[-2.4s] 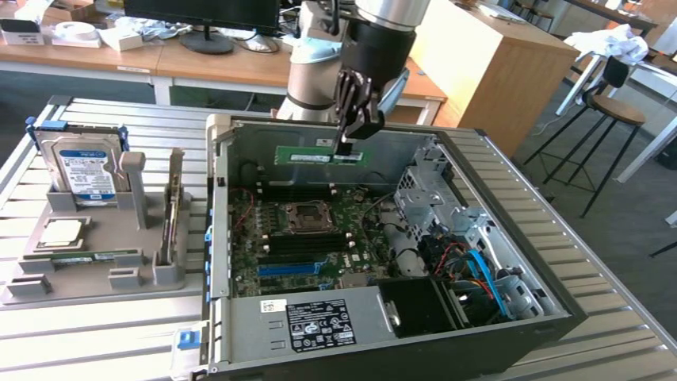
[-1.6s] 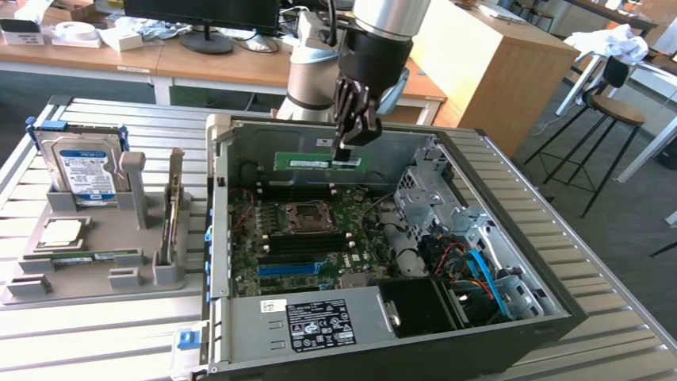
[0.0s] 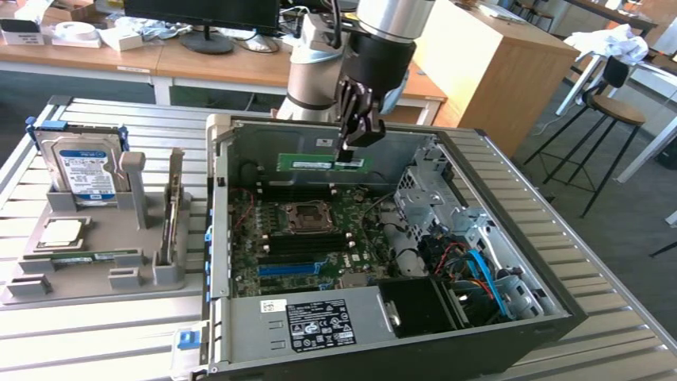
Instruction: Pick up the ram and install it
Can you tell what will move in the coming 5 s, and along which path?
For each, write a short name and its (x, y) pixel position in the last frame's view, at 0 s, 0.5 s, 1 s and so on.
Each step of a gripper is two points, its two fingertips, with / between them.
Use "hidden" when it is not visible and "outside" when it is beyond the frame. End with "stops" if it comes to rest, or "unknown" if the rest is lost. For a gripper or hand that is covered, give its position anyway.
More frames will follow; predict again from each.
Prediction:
green RAM stick: (324, 163) (324, 163) (324, 163) (324, 163) (323, 167) (323, 170) (322, 174) (322, 178) (321, 182) stops
gripper: (341, 160)/(342, 160) (342, 160)/(342, 160) (342, 160)/(342, 160) (342, 160)/(342, 161) (342, 161)/(342, 162) (341, 166)/(341, 167) (339, 171)/(339, 172) (338, 175)/(338, 175) (337, 177)/(338, 178) (337, 180)/(337, 181) (336, 183)/(336, 183)

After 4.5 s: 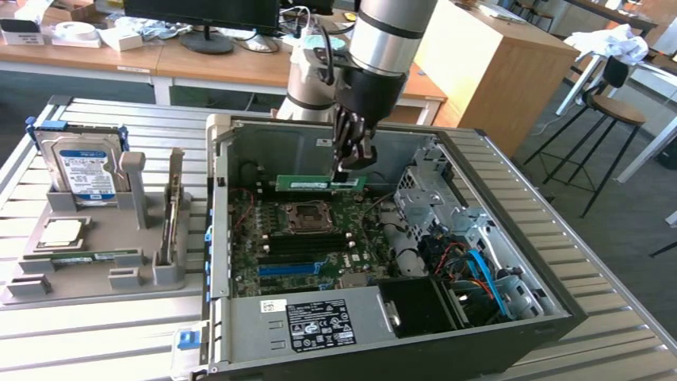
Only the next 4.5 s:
green RAM stick: (320, 184) (320, 186) (319, 189) (319, 193) (319, 196) (318, 198) (317, 200) (317, 203) stops
gripper: (337, 180)/(337, 181) (336, 183)/(336, 183) (335, 186)/(335, 187) (334, 190)/(335, 190) (334, 193)/(334, 193) (333, 195)/(333, 195) (332, 197)/(333, 198) (332, 199)/(332, 200) (331, 202)/(331, 203) (330, 205)/(330, 205)

